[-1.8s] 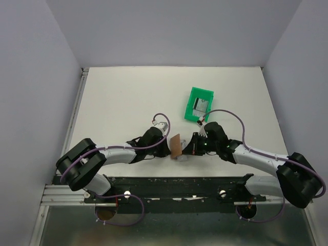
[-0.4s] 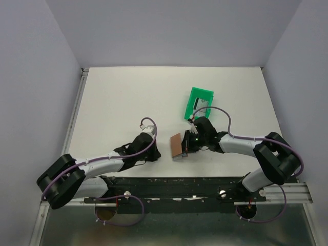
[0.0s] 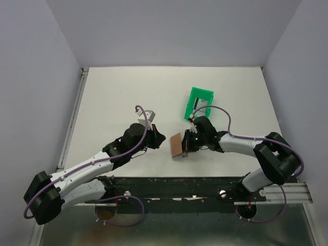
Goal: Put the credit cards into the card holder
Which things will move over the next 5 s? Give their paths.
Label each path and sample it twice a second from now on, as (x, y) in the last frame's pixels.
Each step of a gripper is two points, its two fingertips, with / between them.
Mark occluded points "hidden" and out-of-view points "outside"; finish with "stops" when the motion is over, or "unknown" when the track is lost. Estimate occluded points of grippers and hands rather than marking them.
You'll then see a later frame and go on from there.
brown card holder: (178, 146) (176, 146) (175, 147) (174, 147) (172, 148) (170, 149) stops
silver credit card: (180, 150) (179, 148) (177, 147) (175, 147) (175, 148) (181, 148) (185, 149) (187, 149) (184, 150) (180, 149) (175, 148)
robot's left gripper: (165, 137)/(165, 137) (169, 137)/(169, 137) (170, 136)/(170, 136) (171, 139)/(171, 139) (165, 151)/(165, 151) (164, 154)/(164, 154) stops
robot's right gripper: (178, 150)/(178, 150) (177, 149)/(177, 149) (175, 149)/(175, 149) (172, 149)/(172, 149) (173, 150)/(173, 150) (182, 151)/(182, 151) (186, 150)/(186, 150) (186, 150)/(186, 150) (184, 151)/(184, 151) (181, 150)/(181, 150) (174, 150)/(174, 150)

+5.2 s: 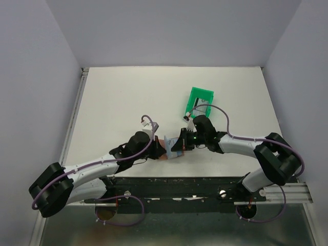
robot's left gripper: (166, 151)/(166, 151) (164, 147)/(164, 147) (166, 145)/(166, 145) (164, 152)/(164, 152) (161, 154)/(161, 154) (160, 154)/(160, 154) (157, 153)/(157, 153) stops

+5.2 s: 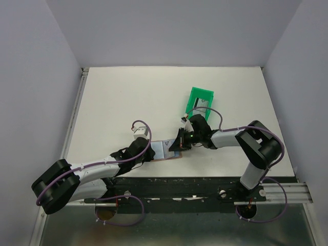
silver credit card: (169, 149) (168, 149) (168, 149) (167, 149) (166, 149) (165, 148) (163, 148) (161, 149) (162, 150) (166, 150) (167, 150)
robot's right gripper: (170, 149)/(170, 149) (169, 149)/(169, 149) (168, 149)/(168, 149) (168, 149)/(168, 149) (167, 149)/(167, 149) (166, 148)/(166, 148) (164, 147)/(164, 147) (162, 150)/(162, 150) (159, 151)/(162, 152) (163, 147)/(169, 147) (167, 149)/(171, 149)

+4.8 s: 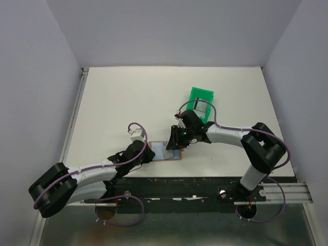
silver credit card: (167, 150) (167, 150) (166, 150) (164, 150) (161, 150) (158, 150) stops
robot's left gripper: (155, 153)/(155, 153) (155, 153)/(155, 153) (155, 153)/(155, 153) (154, 154)/(154, 154) (154, 154)/(154, 154) (154, 154)/(154, 154) (154, 154)/(154, 154) (149, 156)/(149, 156) (145, 159)/(147, 158) (149, 156)/(149, 156) (150, 157)/(150, 157)
robot's right gripper: (167, 149)/(171, 149) (169, 149)/(171, 149) (170, 149)/(170, 149) (168, 148)/(168, 148) (166, 148)/(166, 148) (162, 149)/(162, 149) (165, 152)/(170, 151) (167, 152)/(170, 152) (165, 151)/(168, 151) (164, 151)/(167, 151) (162, 152)/(165, 151)

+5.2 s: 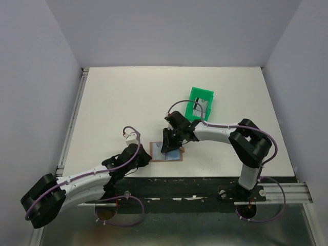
robot's left gripper: (151, 157)/(151, 157) (152, 157)/(152, 157) (152, 157)/(152, 157) (152, 157)/(152, 157) (152, 157)/(152, 157) (152, 157)/(152, 157) (152, 157)/(152, 157) (149, 158)/(149, 158) (147, 155)/(149, 155) (148, 145)/(152, 144) (146, 139)/(151, 139)
robot's right gripper: (162, 152)/(165, 152) (159, 154)/(162, 153) (160, 151)/(163, 151) (164, 153)/(167, 152) (161, 153)/(165, 152) (160, 153)/(163, 153) (162, 148)/(166, 148) (181, 125)/(186, 125) (197, 101)/(203, 103) (212, 98)/(219, 101) (208, 103)/(215, 105)

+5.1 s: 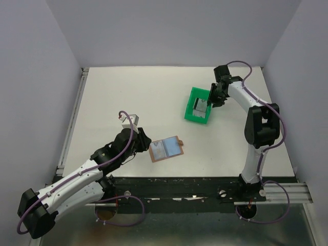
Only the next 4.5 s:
green plastic bin: (199, 105) (196, 110) (191, 116) (193, 114) (195, 116) (190, 124) stops
silver card with black stripe: (201, 105) (198, 109) (191, 114) (192, 111) (192, 114) (186, 121) stops
silver credit card: (199, 110) (198, 115) (193, 121) (195, 119) (196, 121) (189, 130) stops
robot's left gripper: (146, 139)/(150, 139) (145, 139)/(150, 139) (151, 128)/(157, 128) (159, 123)/(165, 123) (157, 123)/(163, 124) (161, 127)/(167, 127) (168, 122)/(174, 122) (172, 126)/(177, 126) (176, 123)/(180, 122) (176, 124)/(180, 124)
robot's right gripper: (209, 105)/(213, 107) (205, 110)/(206, 111) (196, 116)/(197, 116) (204, 105)/(205, 104) (204, 109)/(205, 108) (199, 117)/(201, 117) (195, 117)/(203, 114) (189, 114)/(196, 113) (186, 122)/(192, 121) (185, 124)/(191, 124)

